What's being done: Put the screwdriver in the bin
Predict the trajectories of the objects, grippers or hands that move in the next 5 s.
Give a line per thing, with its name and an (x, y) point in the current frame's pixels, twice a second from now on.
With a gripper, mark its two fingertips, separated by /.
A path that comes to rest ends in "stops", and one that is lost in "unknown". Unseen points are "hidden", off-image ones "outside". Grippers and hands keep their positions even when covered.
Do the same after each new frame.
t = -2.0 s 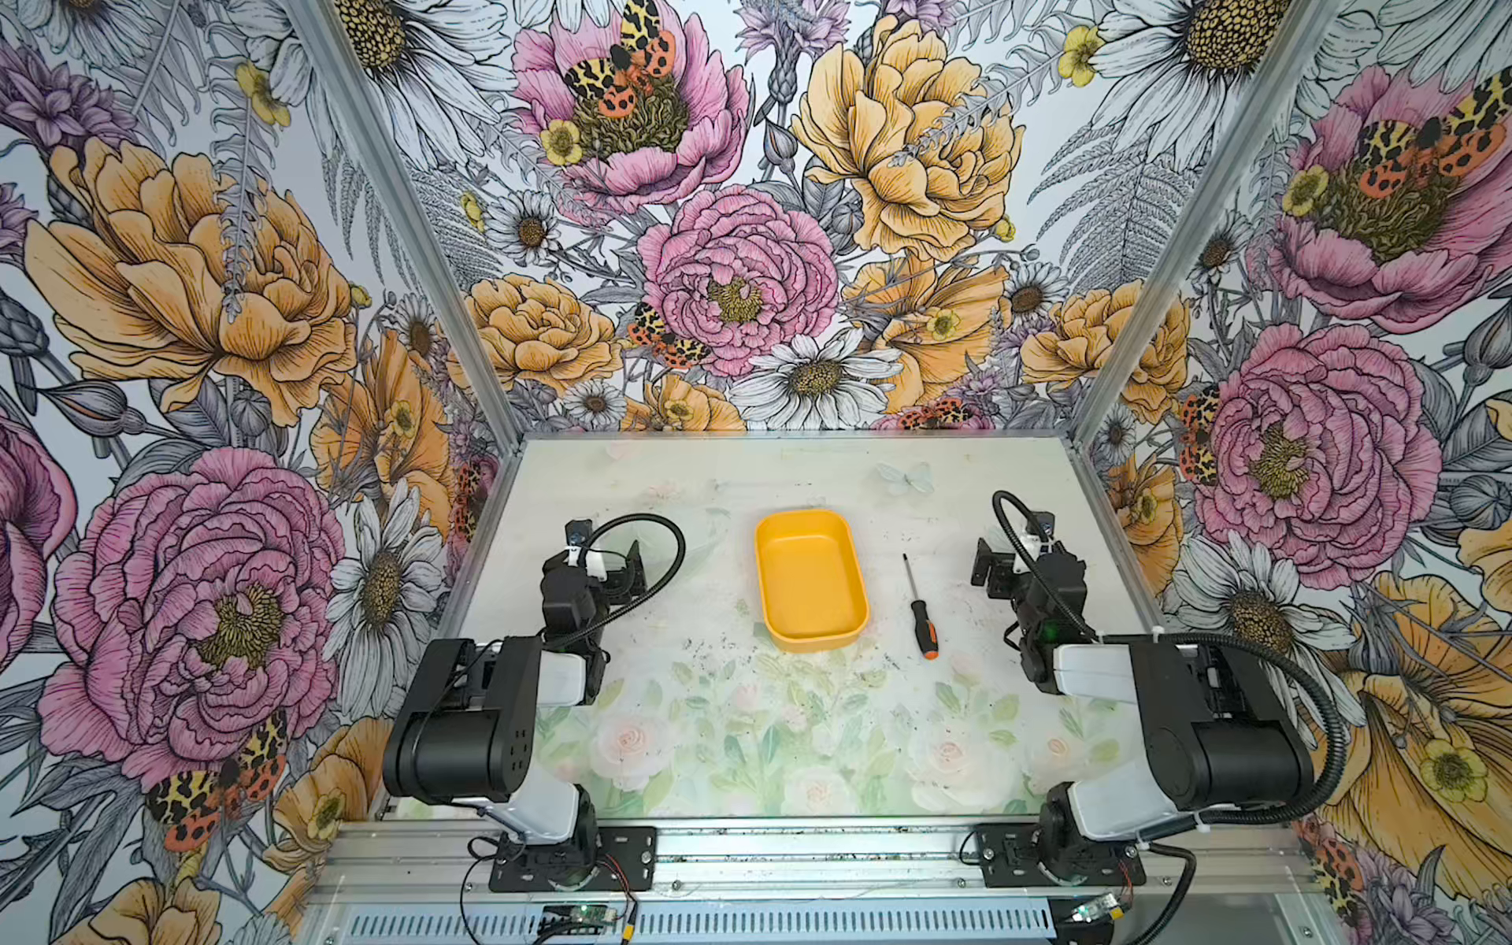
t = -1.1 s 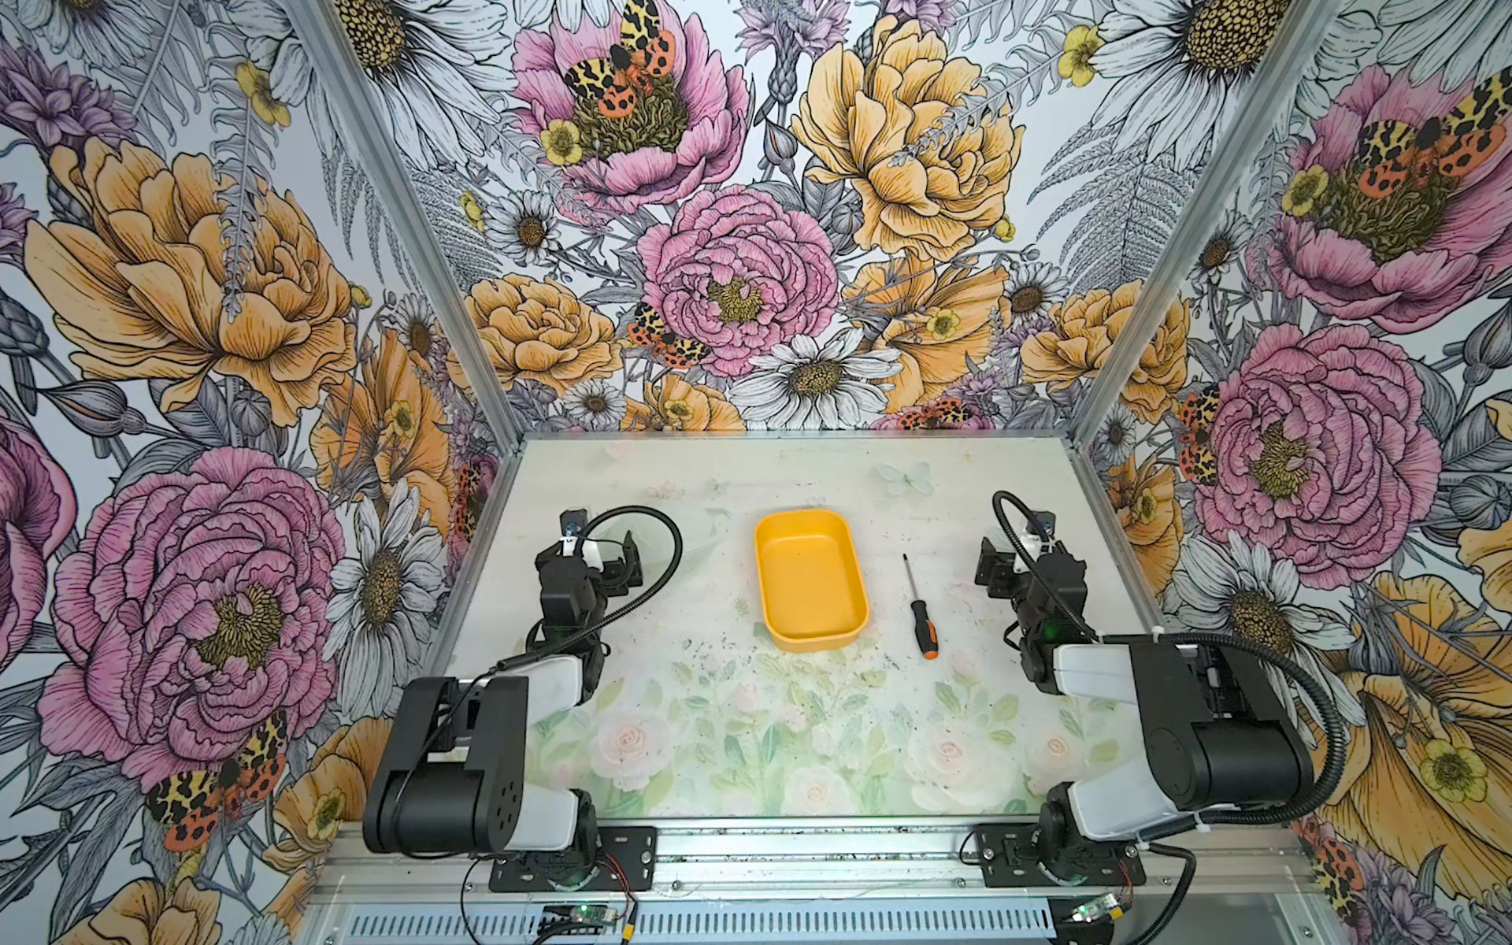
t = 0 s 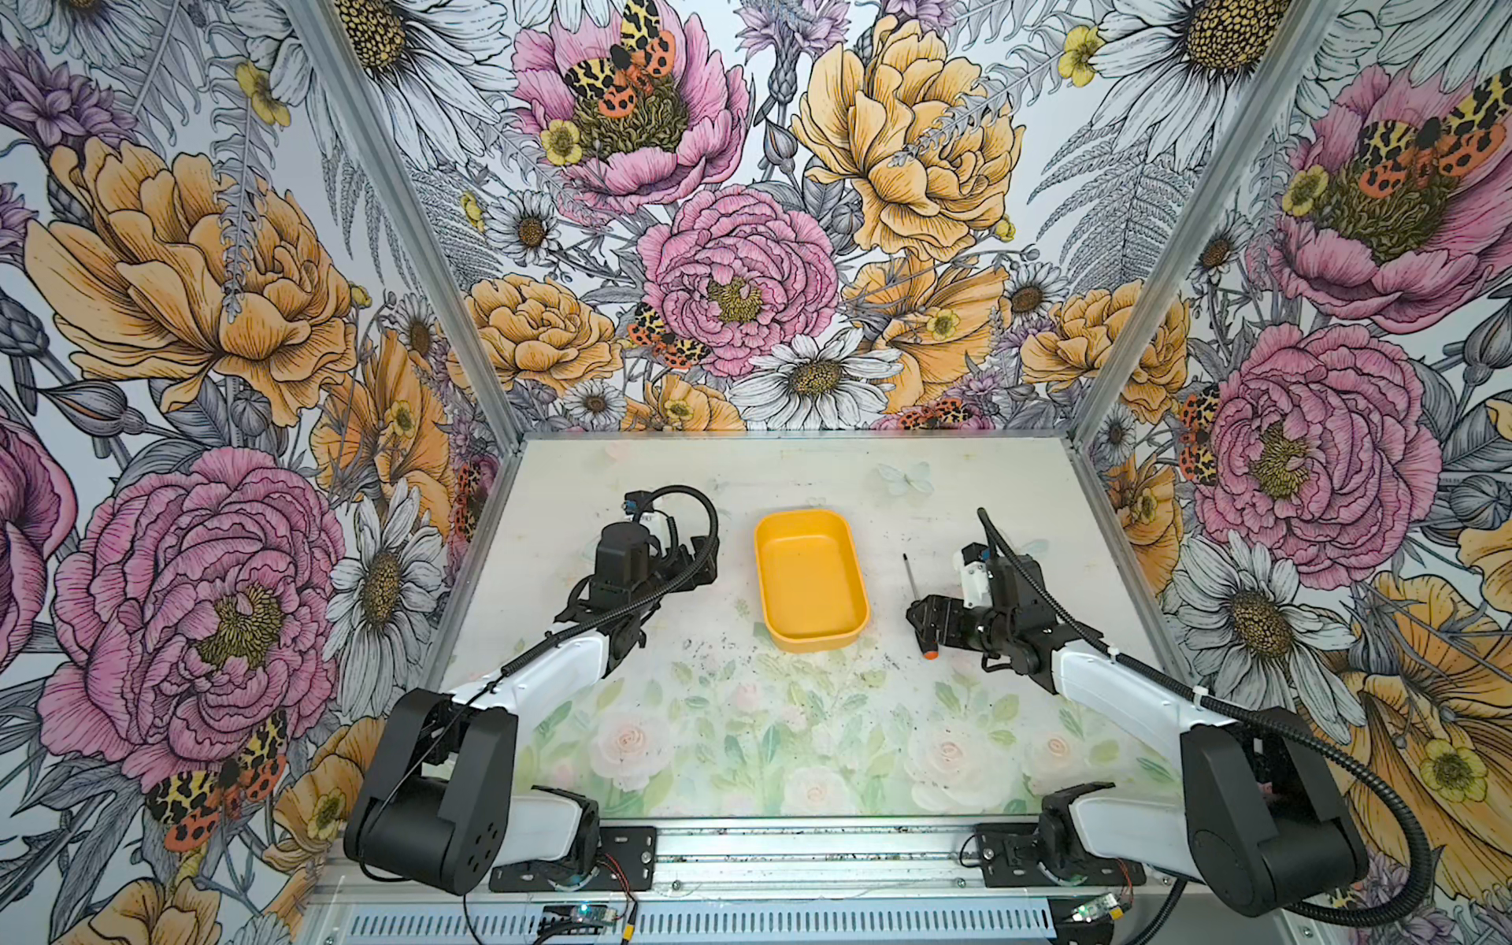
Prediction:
black and orange screwdriver: (921, 610) (921, 610) (921, 610) (919, 610) (915, 602) (875, 511) (814, 510) (805, 543) (808, 569) (808, 586) (808, 588)
robot's right gripper: (909, 614)/(948, 621) (910, 628)/(947, 636) (905, 628)/(936, 633) (911, 629)/(930, 631) (910, 626)/(926, 628) (875, 527)/(890, 530) (799, 527)/(816, 527) (798, 561)/(816, 562) (804, 589)/(821, 590) (804, 605)/(821, 605) (803, 610)/(820, 610)

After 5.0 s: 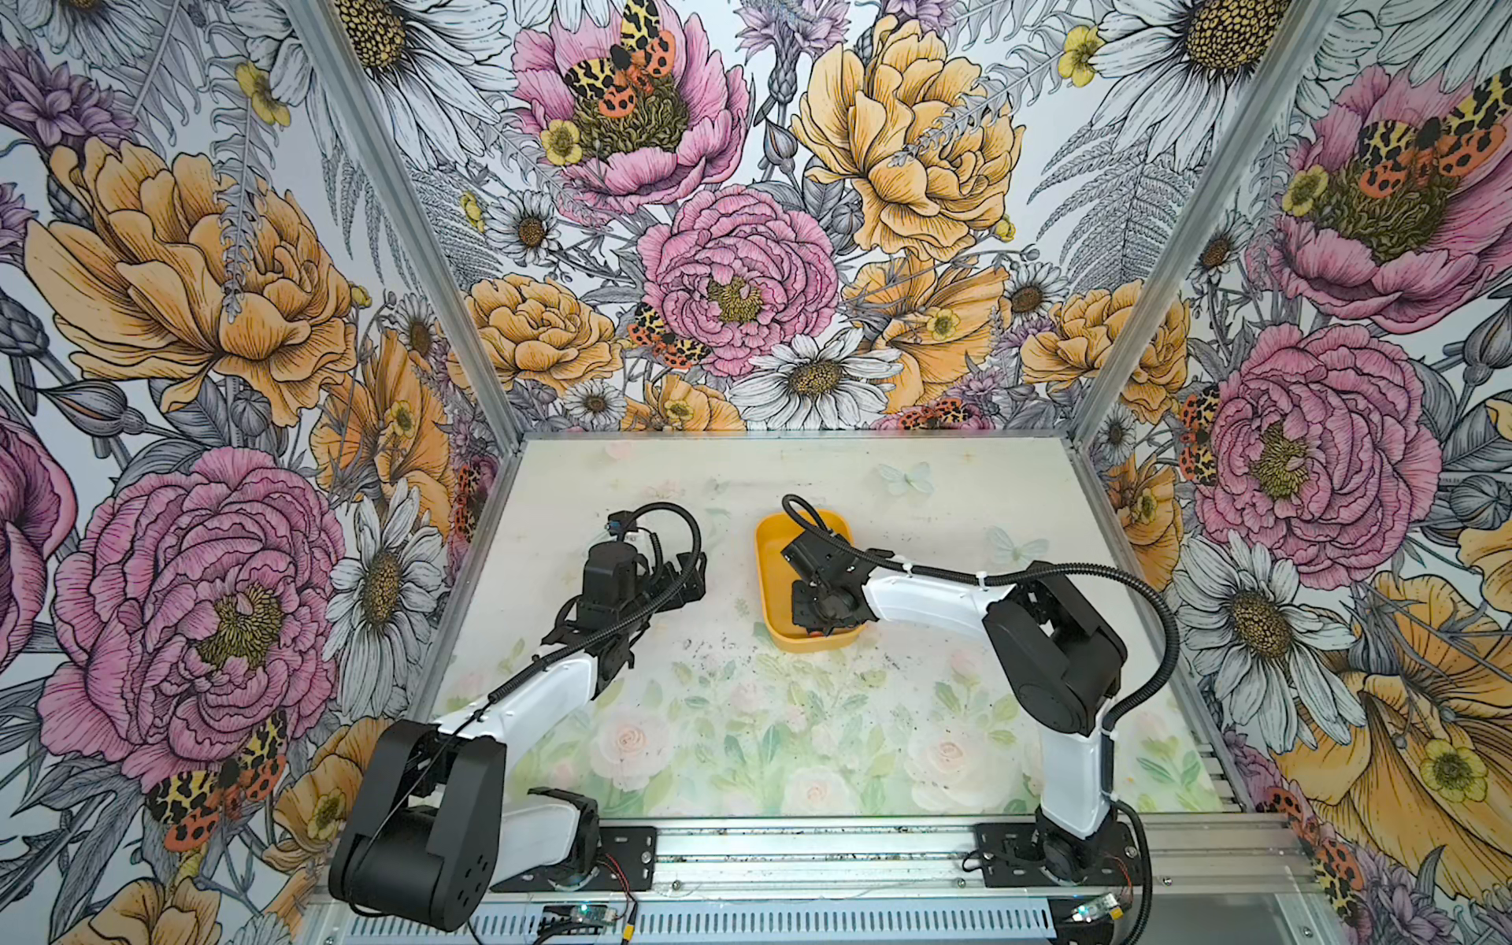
robot's left gripper: (654, 569)/(704, 558) (654, 569)/(705, 558) (655, 571)/(705, 559) (653, 567)/(704, 557) (614, 536)/(666, 522) (589, 516)/(645, 511) (570, 529)/(628, 525) (568, 554)/(625, 548) stops
robot's right gripper: (804, 610)/(820, 610) (794, 610)/(827, 611) (791, 598)/(837, 597) (811, 589)/(854, 567) (902, 556)/(944, 544) (960, 555)/(1006, 552) (982, 551)/(1030, 552) stops

